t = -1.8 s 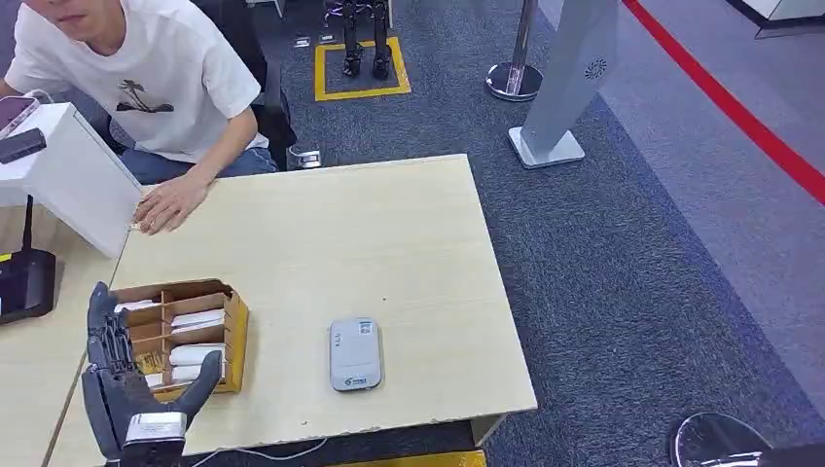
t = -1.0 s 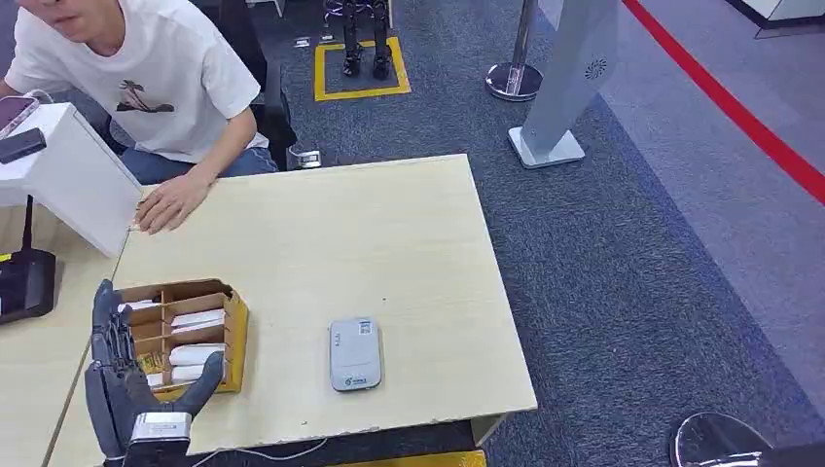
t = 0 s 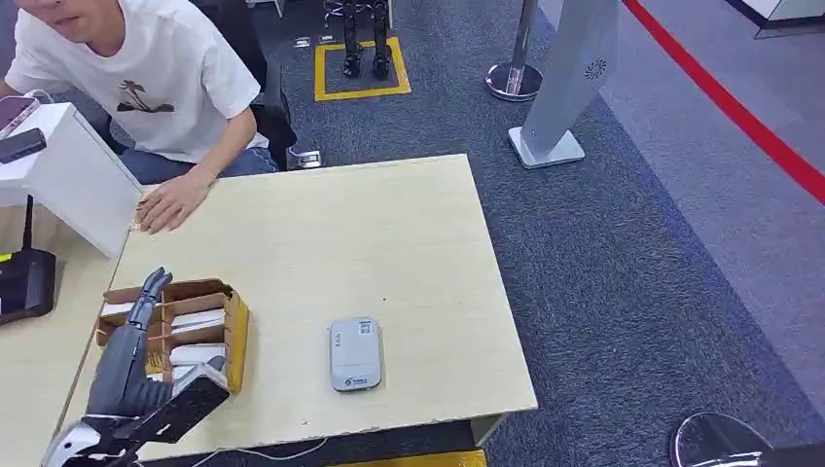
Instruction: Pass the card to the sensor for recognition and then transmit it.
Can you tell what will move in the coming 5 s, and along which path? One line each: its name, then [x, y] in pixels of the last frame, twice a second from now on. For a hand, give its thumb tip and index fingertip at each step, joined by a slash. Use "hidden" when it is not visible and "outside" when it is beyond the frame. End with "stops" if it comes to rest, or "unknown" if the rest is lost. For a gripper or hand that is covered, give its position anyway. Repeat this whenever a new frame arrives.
left robot hand: [217, 359]/[162, 271] [171, 353]/[139, 267] [125, 348]/[116, 262] [80, 343]/[93, 258] [72, 388]/[85, 301] [119, 449]/[110, 353] [125, 452]/[117, 361] [103, 441]/[89, 353] [90, 414]/[76, 321] [96, 408]/[86, 316] [104, 410]/[93, 321]
right robot hand: outside outside outside [657, 465]/[678, 448] [652, 465]/[674, 445] [655, 465]/[673, 453] [657, 465]/[675, 453] [648, 465]/[668, 448] [636, 465]/[659, 437] [632, 465]/[654, 434] [628, 465]/[650, 432]

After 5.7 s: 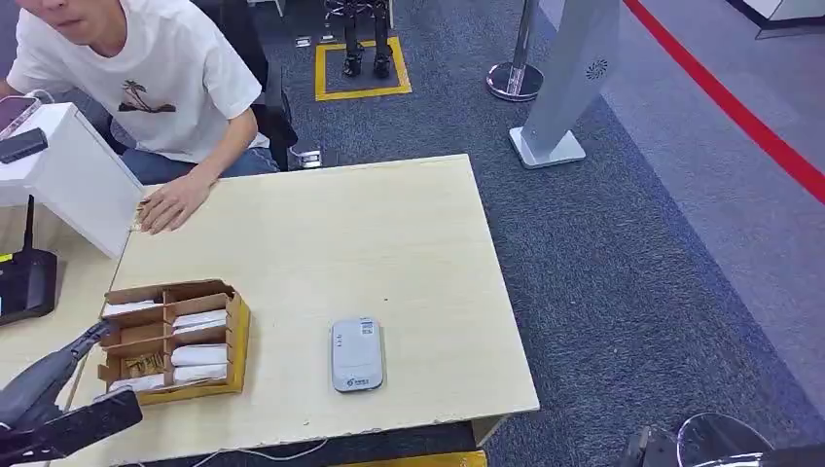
yellow cardboard box with dividers: [173, 343] [173, 343] [173, 343] [173, 343] [172, 350] [168, 362] [167, 365] [166, 365] [171, 344] [175, 324] [177, 316]
left robot hand: [116, 413]/[104, 326] [126, 417]/[114, 332] [137, 417]/[123, 332] [162, 409]/[137, 324] [197, 396]/[153, 313] [213, 388]/[162, 310] [215, 387]/[165, 309] [215, 387]/[165, 308] [215, 387]/[165, 308] [209, 389]/[162, 310] [193, 395]/[153, 313]
right robot hand: [624, 465]/[646, 430] [626, 465]/[647, 431] [627, 465]/[648, 433] [629, 465]/[649, 437] [632, 465]/[653, 441] [635, 465]/[656, 443] [640, 465]/[660, 449] [645, 465]/[665, 452] stops
human hand: [144, 199]/[138, 222] [144, 199]/[138, 222] [144, 199]/[138, 222] [150, 224]/[151, 245] [159, 277]/[172, 292] [162, 301]/[174, 313] [159, 303]/[172, 316] [155, 304]/[169, 314] [139, 283]/[148, 296] [129, 252]/[130, 271] [132, 215]/[126, 241]

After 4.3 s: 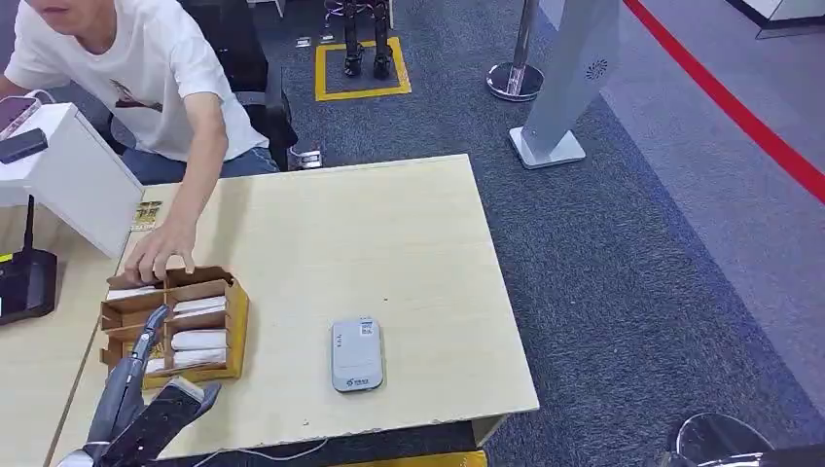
left robot hand: [215, 387]/[165, 308] [200, 393]/[157, 312] [157, 402]/[127, 322] [125, 411]/[102, 329] [116, 394]/[89, 311] [124, 380]/[97, 299] [126, 386]/[104, 305] [128, 392]/[111, 311] [142, 393]/[125, 315] [153, 391]/[137, 313] [152, 391]/[136, 313]
right robot hand: [651, 465]/[672, 454] [651, 465]/[672, 453] [652, 465]/[672, 452] [648, 465]/[669, 448] [635, 465]/[657, 440] [627, 465]/[649, 434] [624, 465]/[645, 431] [620, 465]/[642, 428] [612, 464]/[637, 423] [606, 463]/[632, 421] [603, 461]/[630, 418]
human hand: [128, 267]/[132, 283] [130, 230]/[128, 253] [132, 208]/[127, 239] [135, 201]/[128, 236] stops

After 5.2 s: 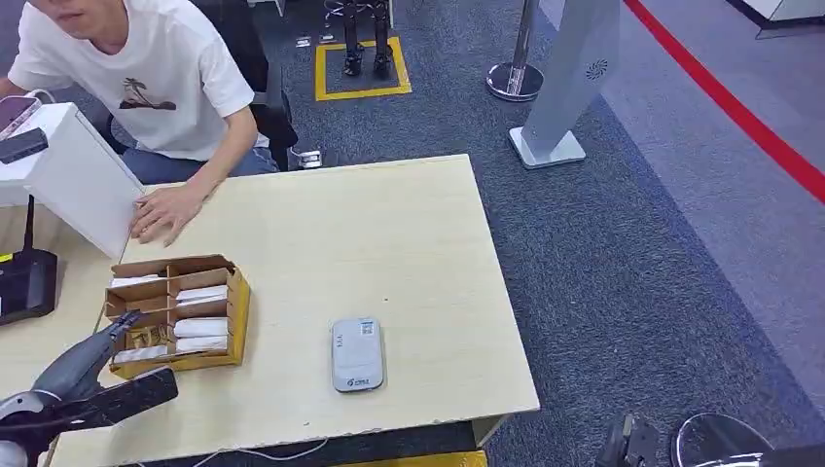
left robot hand: [151, 391]/[135, 313] [150, 393]/[136, 316] [149, 396]/[137, 319] [130, 390]/[110, 308] [108, 377]/[88, 293] [146, 353]/[133, 273] [173, 342]/[162, 267] [173, 341]/[164, 266] [160, 355]/[149, 274] [142, 379]/[125, 286] [159, 400]/[140, 311]

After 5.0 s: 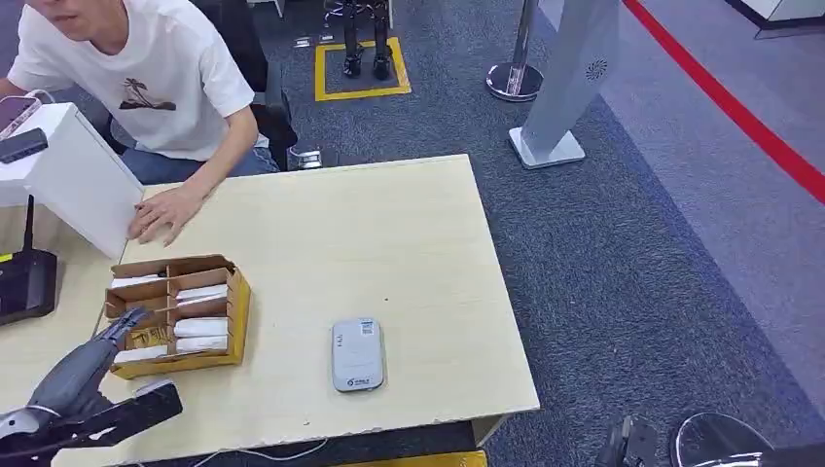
left robot hand: [159, 400]/[140, 311] [165, 374]/[151, 291] [165, 366]/[152, 289] [166, 372]/[159, 296] [168, 375]/[165, 299] [159, 374]/[153, 297] [154, 375]/[147, 295] [157, 388]/[148, 309] [161, 402]/[149, 327] [164, 399]/[153, 323] [163, 394]/[148, 320]

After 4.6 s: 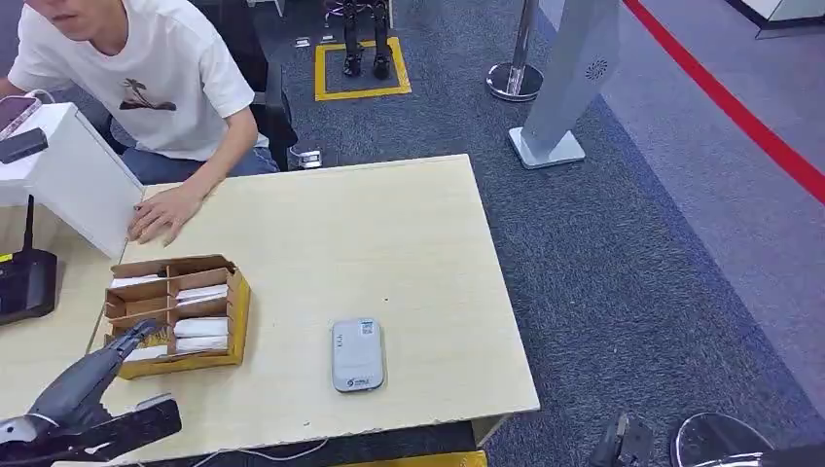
left robot hand: [165, 399]/[153, 323] [162, 393]/[146, 320] [159, 388]/[139, 317] [156, 383]/[132, 315] [161, 368]/[137, 302] [165, 365]/[143, 299] [169, 362]/[147, 301] [170, 359]/[165, 326] [156, 361]/[153, 355] [151, 361]/[149, 355] [159, 362]/[153, 325]

